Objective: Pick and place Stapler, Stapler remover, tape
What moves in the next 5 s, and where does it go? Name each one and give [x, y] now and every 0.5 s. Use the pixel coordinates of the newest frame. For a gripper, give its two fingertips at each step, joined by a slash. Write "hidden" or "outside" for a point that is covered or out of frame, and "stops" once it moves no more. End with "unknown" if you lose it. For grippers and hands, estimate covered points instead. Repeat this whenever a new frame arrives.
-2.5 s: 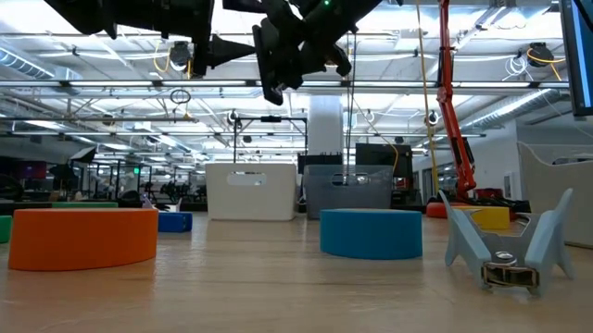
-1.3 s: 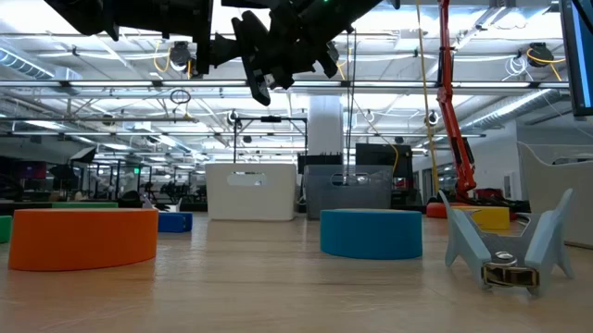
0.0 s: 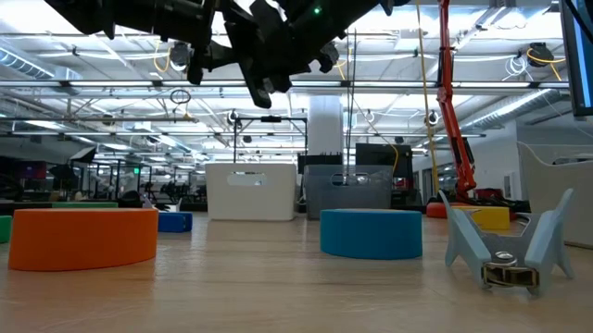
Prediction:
black stapler: [249, 64] [247, 69] [248, 70] [248, 70] [243, 75] [238, 92] [245, 120] [256, 151] [253, 169] [252, 176] [252, 177]
robot's left gripper: [255, 57]/[264, 30] [252, 60]/[262, 34] [252, 62]/[263, 37] [253, 61]/[262, 39] [252, 63]/[261, 42] [243, 82]/[253, 64] [256, 121]/[267, 107] [267, 143]/[280, 134] [261, 165]/[276, 158] [259, 173]/[275, 165] [258, 178]/[275, 168]
robot's right gripper: [252, 71]/[261, 75] [246, 70]/[256, 74] [248, 73]/[258, 76] [247, 74]/[259, 77] [251, 82]/[264, 85] [277, 108]/[289, 107] [310, 107]/[318, 105] [322, 128]/[331, 126] stops

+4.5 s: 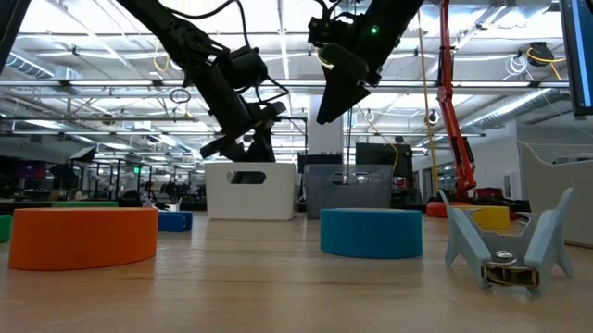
black stapler: [252, 176] [252, 177] [251, 178] [249, 182] [247, 190] [246, 194] hidden hidden hidden hidden hidden
robot's left gripper: [259, 173]/[275, 165] [258, 178]/[275, 168] [255, 180]/[272, 171] [257, 187]/[275, 177] [260, 190]/[282, 180] [259, 174]/[278, 164] [250, 124]/[263, 112] [226, 96]/[232, 82] [203, 84]/[204, 65] [186, 93]/[186, 69] [170, 144]/[160, 133]
robot's right gripper: [318, 127]/[328, 125] [318, 127]/[327, 125] [310, 120]/[319, 119] [309, 120]/[318, 118] [309, 120]/[318, 118] [309, 120]/[318, 118] [317, 126]/[325, 123] [343, 87]/[345, 94] [406, 71]/[405, 88] [429, 64]/[425, 85] [430, 68]/[426, 89]

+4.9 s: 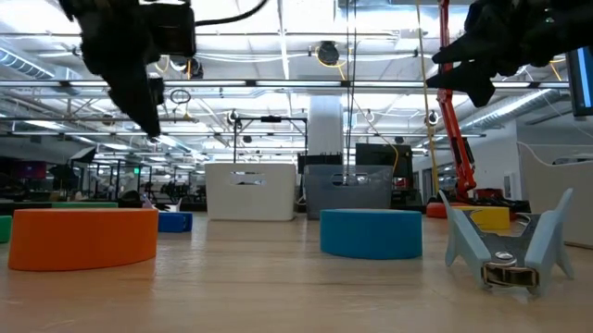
dark blue tape roll: [171, 222] [171, 222] [166, 219] [161, 220] [159, 221] [159, 221] [160, 221] [162, 221] [170, 221] [214, 171] [247, 135]
robot's left gripper: [159, 135]/[153, 121] [184, 166]/[169, 163] [184, 212]/[168, 215] [184, 212]/[169, 215] [163, 205]/[146, 206] [166, 205]/[152, 206] [162, 229]/[148, 233] [172, 228]/[159, 232] [178, 226]/[170, 229] [198, 198]/[195, 199] [260, 124]/[262, 125]

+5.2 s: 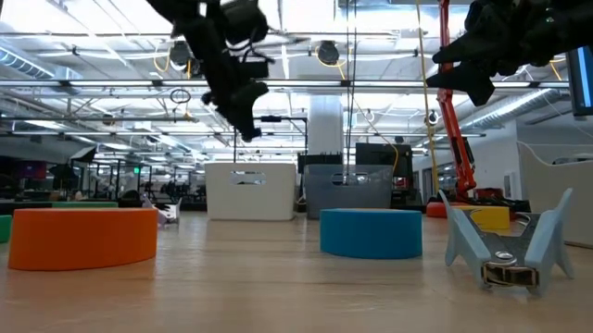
dark blue tape roll: [250, 133] [246, 155] [242, 178] [245, 181] [245, 181] hidden hidden hidden hidden hidden hidden
robot's left gripper: [252, 137]/[254, 137] [260, 165]/[264, 164] [246, 185]/[250, 186] [247, 186]/[251, 187] [246, 186]/[255, 187] [248, 170]/[261, 171] [260, 133]/[268, 130] [143, 136]/[146, 137] outside outside outside/[15, 198]

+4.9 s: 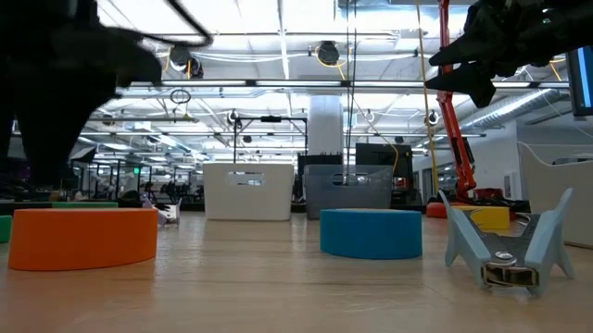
green tape roll: [2, 228] hidden hidden [54, 165] [138, 128] [253, 90] [264, 138] [258, 150] hidden hidden hidden
robot's left gripper: outside/[31, 183] outside outside outside/[3, 234] [186, 94]/[193, 90] [259, 88]/[263, 84] [269, 145]/[273, 142] [268, 153]/[272, 153] [279, 173]/[284, 172] [279, 180]/[283, 180] [281, 182]/[286, 182]
robot's right gripper: [427, 70]/[425, 90] [427, 70]/[425, 90] [427, 70]/[425, 90] [427, 70]/[425, 90] [425, 64]/[423, 85] [423, 55]/[420, 77] [421, 46]/[419, 70] stops

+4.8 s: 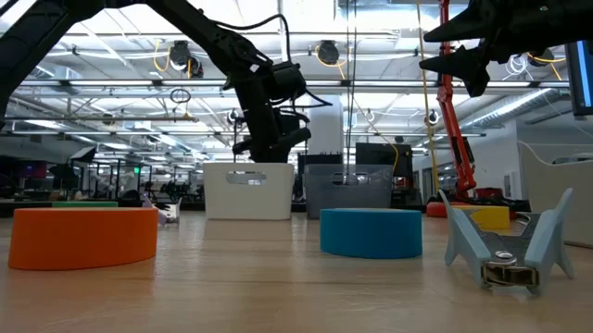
robot's left gripper: [282, 181]/[286, 181] [282, 185]/[287, 185] [279, 186]/[290, 185] [275, 148]/[290, 145] [312, 92]/[316, 87] [332, 151]/[326, 155] [360, 166]/[351, 170] [344, 187]/[333, 190] [346, 195]/[333, 200] [349, 196]/[336, 202] [343, 210]/[329, 216]
robot's right gripper: [421, 47]/[419, 70] [421, 46]/[419, 70] [421, 46]/[419, 70] [421, 46]/[419, 70] [422, 46]/[419, 70] [422, 47]/[419, 70] [422, 48]/[420, 72] [444, 64]/[441, 85] [468, 65]/[461, 87] stops

